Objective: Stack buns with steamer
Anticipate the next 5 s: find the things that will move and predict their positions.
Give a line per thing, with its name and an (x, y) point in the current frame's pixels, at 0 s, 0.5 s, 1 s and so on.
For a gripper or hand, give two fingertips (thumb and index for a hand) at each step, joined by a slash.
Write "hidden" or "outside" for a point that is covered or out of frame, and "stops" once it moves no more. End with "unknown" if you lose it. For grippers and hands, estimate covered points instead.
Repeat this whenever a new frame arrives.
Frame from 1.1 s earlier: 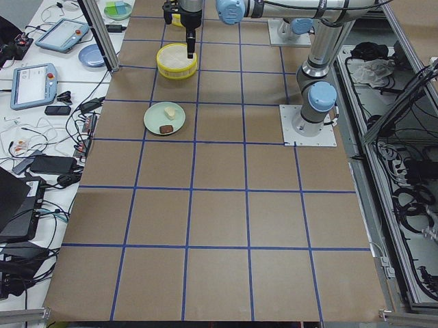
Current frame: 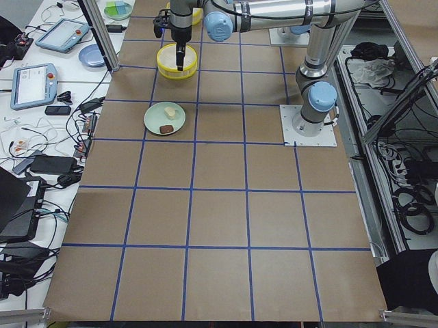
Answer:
pale yellow bun: (170, 112) (170, 112) (170, 112) (170, 112) (164, 105) (159, 83) (167, 59) (173, 61) (176, 62) hidden hidden
yellow steamer tier: (184, 12) (184, 12) (184, 12) (184, 12) (184, 12) (184, 10) (183, 8) (181, 9) (180, 14) (179, 25) (177, 37)
green-handled reacher tool: hidden hidden hidden hidden hidden hidden hidden hidden hidden (430, 99) (414, 95)
left gripper: (180, 71)/(180, 64) (171, 92)/(173, 86) (163, 112)/(167, 106) (165, 115)/(170, 110) (162, 108)/(166, 104) (159, 84)/(162, 80) (168, 60)/(170, 56) (172, 61)/(174, 56) (170, 69)/(172, 65) (158, 91)/(160, 85) (160, 115)/(161, 108)
right gripper: outside outside outside outside (185, 3)/(187, 1) (185, 3)/(187, 1) outside outside outside (183, 17)/(183, 14) (184, 28)/(185, 25)
human hand: outside outside outside outside (415, 217)/(417, 222) (417, 221)/(421, 228) outside outside outside (430, 92)/(436, 101) (403, 123)/(410, 130)

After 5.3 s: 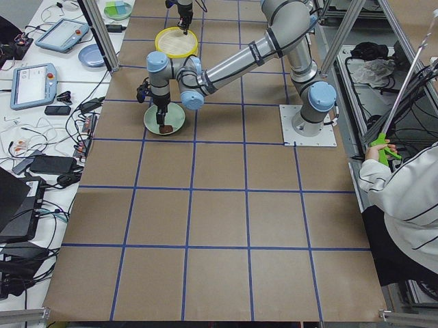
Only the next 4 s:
brown bun: (166, 129) (166, 128) (165, 125) (163, 94) (161, 64) (164, 53) (168, 53) stops
green-handled reacher tool: (405, 92) (416, 167) (426, 234) hidden hidden hidden hidden hidden hidden
left gripper: (161, 128)/(162, 122) (161, 130)/(162, 123) (162, 127)/(162, 122) (162, 97)/(162, 92) (162, 67)/(162, 62) (165, 55)/(165, 51) (171, 53)/(168, 50) (174, 57)/(171, 54) (174, 69)/(173, 63)
human hand: (387, 141)/(395, 147) (407, 189)/(415, 189) (426, 231)/(433, 228) outside outside outside outside outside outside

